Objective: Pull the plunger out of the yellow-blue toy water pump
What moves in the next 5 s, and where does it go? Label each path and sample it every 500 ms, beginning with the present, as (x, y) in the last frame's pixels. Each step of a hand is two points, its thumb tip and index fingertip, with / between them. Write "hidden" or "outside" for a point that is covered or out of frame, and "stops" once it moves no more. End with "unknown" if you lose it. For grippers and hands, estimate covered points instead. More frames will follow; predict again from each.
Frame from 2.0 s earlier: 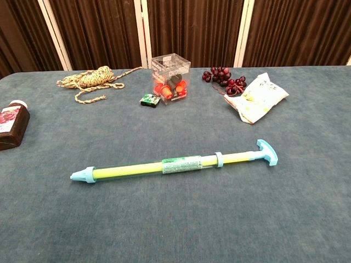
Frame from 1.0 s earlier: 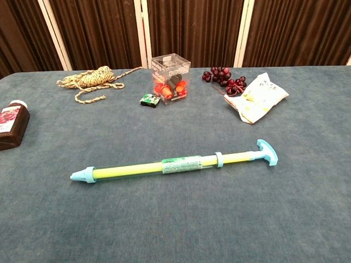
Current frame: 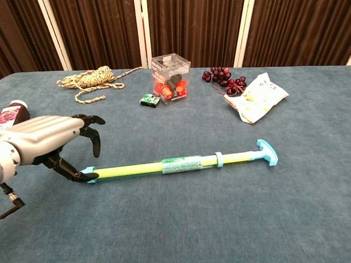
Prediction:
yellow-blue toy water pump: (177, 165) (177, 165) (176, 165) (176, 162) (205, 167) (219, 169) (225, 161) (228, 157) (230, 155) stops
left robot hand: (98, 175)/(97, 157) (106, 180)/(103, 164) (111, 184)/(105, 171) (116, 183)/(108, 171) (133, 178)/(127, 163) (147, 168)/(141, 152) (158, 156)/(151, 140) (163, 149)/(155, 133) (165, 147)/(158, 131) (165, 146)/(158, 130) (168, 144)/(161, 129)

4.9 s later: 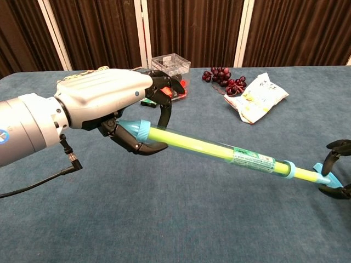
yellow-blue toy water pump: (232, 155) (233, 151) (235, 152) (237, 151) (237, 151) (238, 147) (245, 131) (257, 121) (251, 120) (252, 115) (267, 107)
left robot hand: (167, 145)/(161, 130) (169, 141)/(162, 126) (172, 142)/(165, 127) (174, 141)/(167, 125) (173, 140)/(166, 124) (171, 136)/(165, 121) (160, 130)/(154, 118) (139, 132)/(135, 116) (116, 137)/(115, 124) (100, 137)/(100, 124) (86, 136)/(84, 128)
right robot hand: (319, 188)/(324, 175) (317, 188)/(322, 182) (317, 174)/(320, 163) (318, 180)/(320, 170) (320, 182)/(321, 173) (325, 178)/(326, 170) (349, 148)/(350, 137) outside outside outside outside

